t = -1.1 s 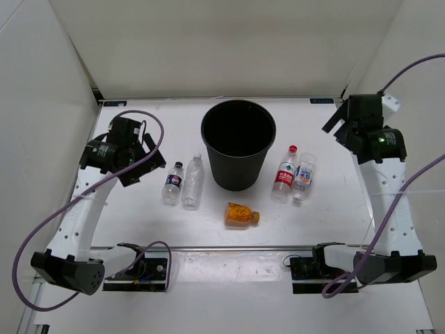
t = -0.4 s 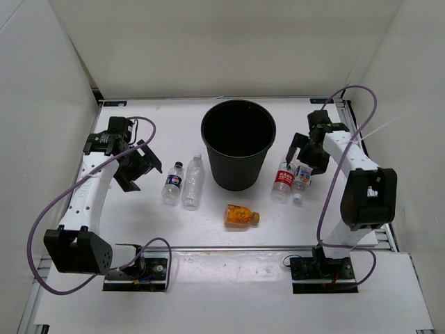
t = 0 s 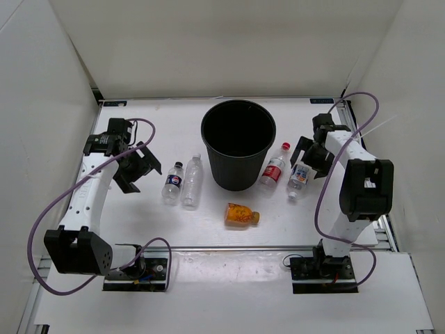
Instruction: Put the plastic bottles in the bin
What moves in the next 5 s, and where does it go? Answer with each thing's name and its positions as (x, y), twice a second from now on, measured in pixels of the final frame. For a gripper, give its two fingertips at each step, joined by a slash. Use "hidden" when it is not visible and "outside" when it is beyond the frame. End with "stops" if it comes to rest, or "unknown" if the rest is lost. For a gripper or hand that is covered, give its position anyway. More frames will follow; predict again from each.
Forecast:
bottle with blue and white label: (299, 178) (299, 145) (294, 117) (255, 137) (232, 150) (229, 150) (226, 151) (226, 151) (230, 150) stops
bottle with red label and cap: (274, 169) (274, 169) (274, 169) (273, 170) (273, 171) (280, 161) (291, 145) (285, 117) (247, 132) (220, 143) (220, 143)
small Pepsi bottle: (172, 184) (172, 184) (172, 184) (172, 184) (172, 184) (172, 184) (172, 184) (172, 183) (171, 181) (178, 164) (202, 113)
robot's left gripper: (139, 190)/(159, 173) (140, 189)/(160, 172) (141, 178)/(160, 162) (147, 179)/(166, 164) (147, 181)/(167, 167) (146, 186)/(167, 173) (146, 191)/(167, 178) (154, 187)/(175, 175) (161, 186)/(181, 177) (165, 187)/(177, 182) (183, 107)/(195, 101)
robot's right gripper: (293, 168)/(314, 177) (303, 170)/(314, 177) (293, 94)/(306, 103) (259, 103)/(284, 110) (280, 142)/(298, 151) (259, 157)/(276, 165) (269, 167)/(280, 173) (275, 70)/(288, 77) (229, 110)/(251, 116) (244, 111)/(265, 116) (256, 119)/(277, 127)

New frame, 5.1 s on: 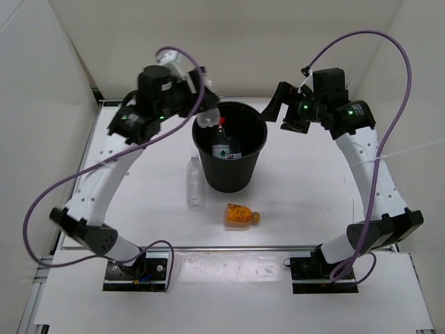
small Pepsi bottle: (207, 104) (238, 154) (238, 156) (238, 156) hidden hidden hidden hidden hidden hidden hidden
clear unlabelled bottle: (195, 182) (195, 182) (195, 182) (192, 188) (213, 164) (245, 127) (235, 147) stops
orange bottle: (241, 215) (241, 215) (241, 215) (241, 215) (241, 215) (241, 215) (241, 215) (241, 215) (242, 217) (244, 213) (248, 161)
robot's left gripper: (201, 103)/(218, 98) (170, 141)/(192, 132) (177, 176)/(196, 168) (189, 187)/(202, 182) (164, 109)/(179, 101) (220, 124)/(243, 121) (149, 132)/(172, 120) (147, 158)/(170, 147) (146, 162)/(169, 151) (144, 169)/(166, 157) (138, 170)/(161, 157)
robot's right gripper: (259, 117)/(280, 126) (271, 123)/(291, 132) (270, 125)/(290, 135) (274, 127)/(294, 136) (276, 154)/(296, 163) (271, 175)/(290, 181) (253, 205)/(269, 192) (236, 216)/(247, 199) (238, 223)/(247, 212) (244, 223)/(253, 214) (244, 163)/(258, 152)

